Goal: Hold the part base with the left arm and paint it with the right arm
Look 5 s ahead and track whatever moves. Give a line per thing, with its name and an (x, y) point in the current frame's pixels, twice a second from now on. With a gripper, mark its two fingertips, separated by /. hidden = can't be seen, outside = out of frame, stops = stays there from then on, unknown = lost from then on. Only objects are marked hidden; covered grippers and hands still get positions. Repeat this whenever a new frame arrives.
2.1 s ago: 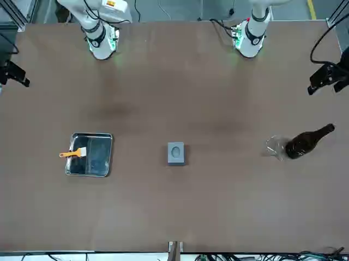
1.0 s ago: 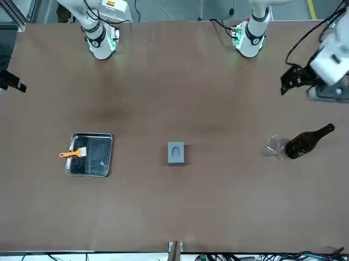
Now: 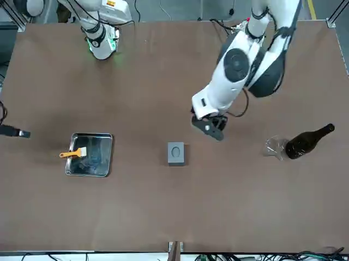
orange-handled paintbrush: (75, 153) (75, 153) (75, 153) (75, 153) (75, 153) (75, 153) (75, 153) (73, 153) (64, 157) (64, 163) (68, 159)
left gripper: (29, 136)/(30, 133) (43, 152)/(43, 148) (54, 159)/(54, 156) (61, 157)/(61, 154) (66, 155)/(66, 152) (68, 154)/(68, 151) (68, 154)/(68, 152) (65, 154)/(65, 152) (56, 159)/(56, 156) (58, 163)/(58, 161) (63, 158)/(63, 156)
right gripper: (194, 118)/(215, 125) (184, 134)/(202, 140) (178, 144)/(194, 150) (178, 149)/(193, 154) (180, 150)/(192, 156) (179, 150)/(191, 156) stops

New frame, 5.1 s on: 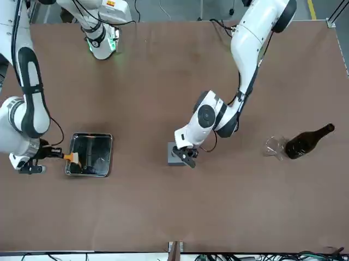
orange-handled paintbrush: (69, 158) (86, 157) (104, 157) (94, 157) (90, 161) (86, 165) (87, 168) (108, 170) (130, 173) (141, 168) (153, 163)
left gripper: (64, 157)/(64, 154) (82, 156)/(82, 154) (102, 156)/(102, 154) (89, 157)/(89, 155) (84, 161)/(84, 158) (78, 164)/(79, 162) (78, 167)/(79, 165) (98, 170)/(99, 167) (118, 173)/(118, 170) (130, 168)/(130, 165) (142, 163)/(142, 160)

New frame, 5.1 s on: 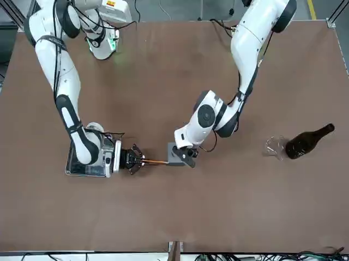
orange-handled paintbrush: (155, 162) (157, 153) (159, 145) (159, 142) (157, 149) (156, 158) (151, 170) (130, 178) (96, 174) (75, 163) (71, 156)
left gripper: (145, 162)/(145, 159) (146, 154)/(146, 152) (148, 147)/(148, 144) (148, 144)/(148, 141) (146, 149)/(146, 147) (146, 158)/(146, 155) (141, 169)/(141, 166) (121, 177)/(122, 174) (86, 173)/(87, 170) (65, 162)/(65, 159) (62, 156)/(62, 153)
right gripper: (177, 149)/(189, 155) (177, 149)/(189, 155) (177, 149)/(189, 155) (177, 149)/(189, 155) (177, 149)/(189, 155) (177, 149)/(189, 155) (177, 149)/(189, 155) (177, 149)/(189, 155) (177, 149)/(189, 155) (177, 149)/(189, 155) (190, 142)/(205, 149)

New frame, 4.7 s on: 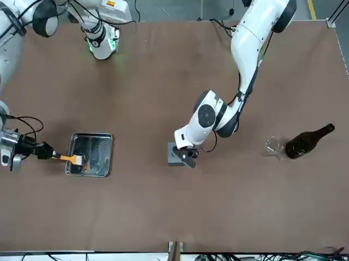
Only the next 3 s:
orange-handled paintbrush: (70, 159) (72, 155) (74, 151) (75, 151) stops
left gripper: (60, 158)/(61, 155) (63, 154)/(63, 152) (65, 151)/(65, 149) (65, 152)/(65, 150) (64, 153)/(64, 150) (46, 148)/(47, 143) (29, 140)/(30, 136)
right gripper: (177, 149)/(189, 155) (199, 138)/(216, 145) (229, 126)/(250, 133) (287, 114)/(313, 114) (312, 82)/(340, 80) (315, 74)/(342, 72) (317, 67)/(345, 65)

